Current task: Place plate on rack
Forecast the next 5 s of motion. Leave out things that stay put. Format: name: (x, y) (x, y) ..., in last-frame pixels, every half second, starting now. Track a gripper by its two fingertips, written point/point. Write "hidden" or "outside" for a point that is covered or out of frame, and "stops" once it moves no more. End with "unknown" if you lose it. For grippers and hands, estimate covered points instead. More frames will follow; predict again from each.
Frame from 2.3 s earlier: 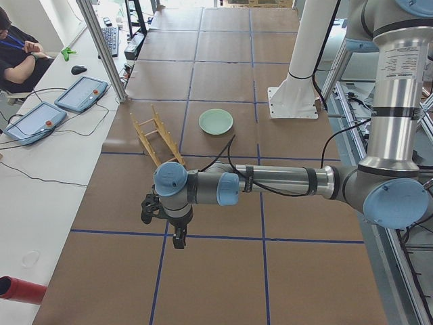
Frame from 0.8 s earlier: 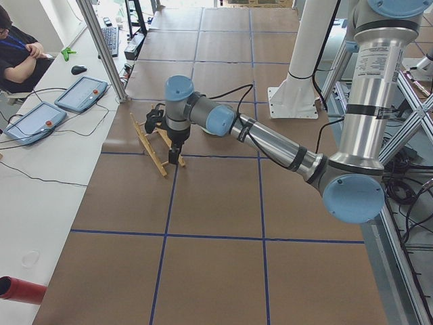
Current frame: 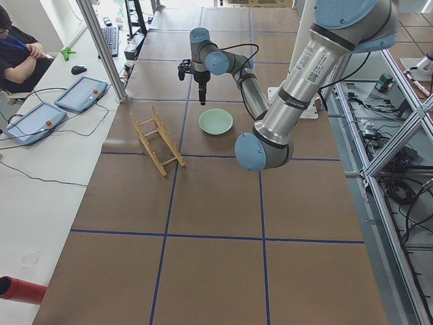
light green plate: (216, 121) (216, 121) (216, 121) (216, 120) (217, 120) (218, 119) (204, 101) (188, 82) (180, 76) (166, 78) (150, 83)
robot's left gripper: (203, 105)/(204, 93) (212, 110)/(212, 99) (217, 117)/(217, 107) (218, 116)/(217, 108) (218, 113)/(218, 110) (218, 106)/(218, 106) (205, 86)/(205, 86) (185, 63)/(185, 63) (178, 53)/(178, 53) (170, 43)/(170, 42) (155, 56)/(155, 56)

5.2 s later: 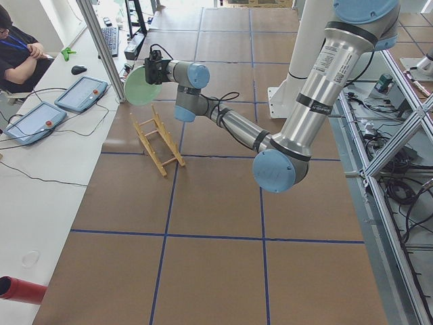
light green plate: (142, 86) (133, 92) (133, 96) (133, 99) (137, 101) (140, 104) (140, 109) (141, 112) stops
robot's left gripper: (145, 66)/(145, 65) (134, 74)/(134, 73) (135, 80)/(135, 79) (138, 80)/(138, 80) (142, 83)/(142, 83) (145, 87)/(145, 86) (145, 92)/(145, 91) (144, 96)/(144, 95) (143, 104)/(144, 92) (142, 109)/(143, 90) (140, 112)/(143, 93)

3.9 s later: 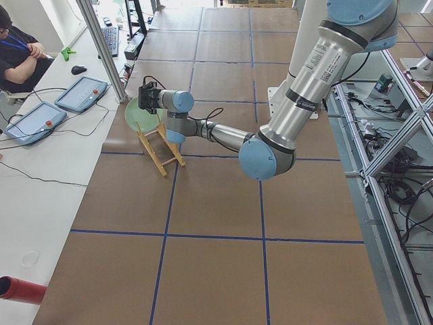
robot's left gripper: (143, 102)/(144, 93) (143, 109)/(144, 90) (139, 112)/(142, 93) (145, 121)/(151, 103) (149, 147)/(158, 131) (147, 171)/(158, 155) (156, 214)/(164, 193) (173, 240)/(179, 216) (187, 246)/(191, 220) stops

